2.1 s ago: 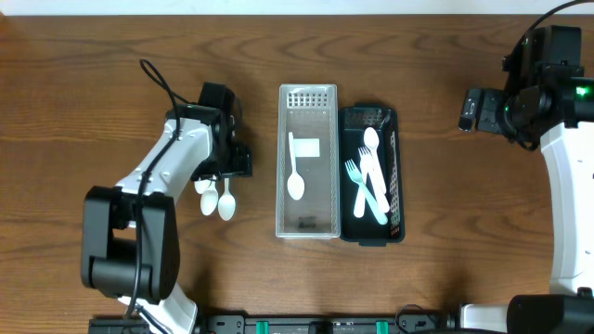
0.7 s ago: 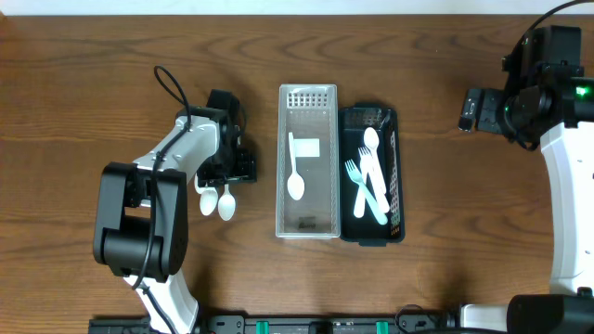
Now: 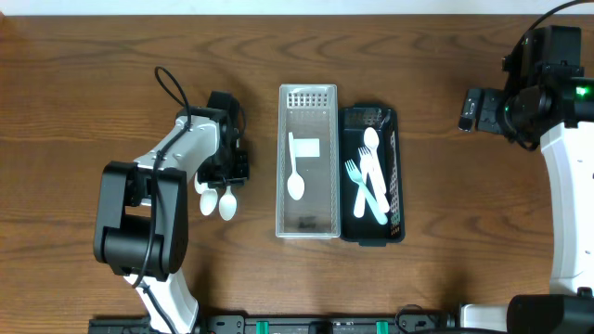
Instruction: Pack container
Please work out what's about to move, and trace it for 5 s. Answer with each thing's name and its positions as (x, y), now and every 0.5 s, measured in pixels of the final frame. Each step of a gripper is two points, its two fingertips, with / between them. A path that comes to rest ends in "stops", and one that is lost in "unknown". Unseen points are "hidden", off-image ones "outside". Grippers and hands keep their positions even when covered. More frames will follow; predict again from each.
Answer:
white plastic spoon: (227, 185) (233, 180) (244, 167) (311, 160) (309, 179) stops
robot's left gripper: (228, 186)/(238, 185) (234, 186)/(235, 186) (240, 159)/(241, 159) (316, 157)/(317, 157) (292, 159)/(318, 170) (161, 107)/(201, 109) (165, 133)/(199, 134) (175, 152)/(207, 154) (180, 153)/(212, 154) (181, 159)/(213, 161) (195, 160)/(200, 160)

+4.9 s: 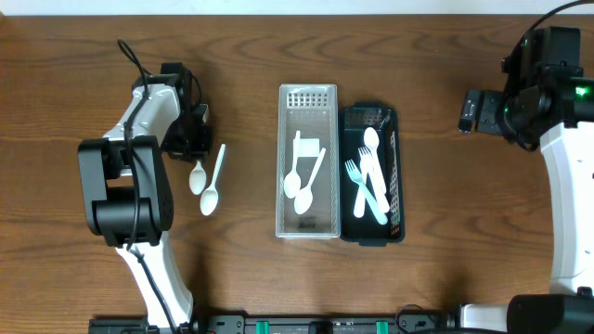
white plastic spoon: (200, 160) (206, 142) (237, 126) (298, 168) (304, 182) stops
robot's left gripper: (193, 160)/(201, 160) (196, 162)/(198, 162) (241, 119)/(242, 119) (310, 165)/(311, 166) (278, 145)/(305, 158) (171, 125)/(208, 126) (190, 168)/(222, 169) (194, 178)/(223, 179) (208, 180)/(210, 180) (210, 179)/(211, 179) (264, 148)/(265, 148)

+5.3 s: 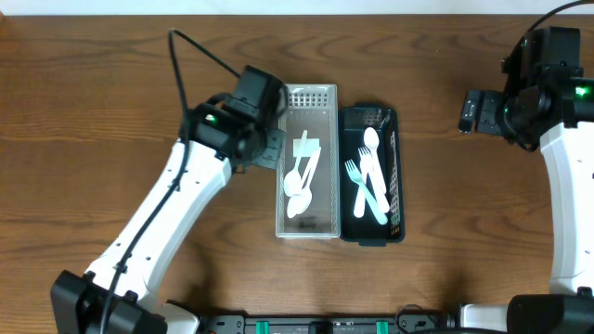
white plastic spoon: hidden (215, 162) (215, 162) (215, 162) (226, 153) (265, 141) (299, 156) (303, 167) stops
robot's left gripper: (253, 143)/(257, 144) (181, 129)/(212, 130) (202, 162)/(229, 164) (214, 163)/(220, 164) (215, 169)/(216, 169) (270, 136)/(271, 137) (311, 159)/(311, 159) (298, 161)/(320, 171) (214, 110)/(260, 117) (165, 96)/(216, 94) (164, 132)/(214, 128)
robot's right gripper: (464, 116)/(518, 127) (464, 116)/(518, 127) (464, 117)/(518, 128) (464, 117)/(518, 128) (464, 117)/(518, 128) (464, 116)/(518, 127) (464, 117)/(518, 128) (464, 117)/(518, 128) (456, 97)/(511, 105) (422, 73)/(474, 73) (436, 107)/(490, 109)

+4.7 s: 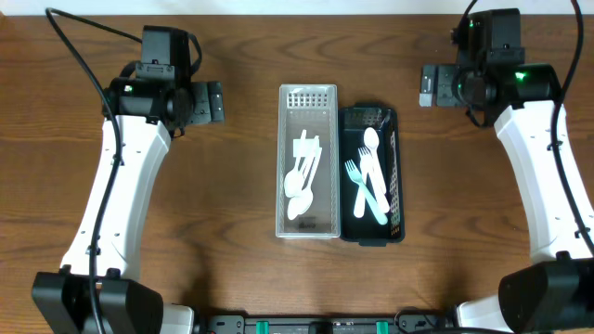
robot's left gripper: (161, 107)/(211, 104) (171, 144)/(222, 142) (163, 194)/(217, 196) (161, 195)/(216, 197) (161, 195)/(216, 197) (160, 195)/(215, 197) (161, 196)/(215, 197) (161, 196)/(215, 197) (148, 207)/(203, 205) (130, 207)/(181, 193) (146, 192)/(196, 185)
robot's right gripper: (426, 86)/(478, 87) (443, 138)/(498, 145) (450, 197)/(504, 209) (450, 197)/(503, 210) (453, 200)/(506, 213) (443, 189)/(495, 194) (431, 186)/(484, 184) stops

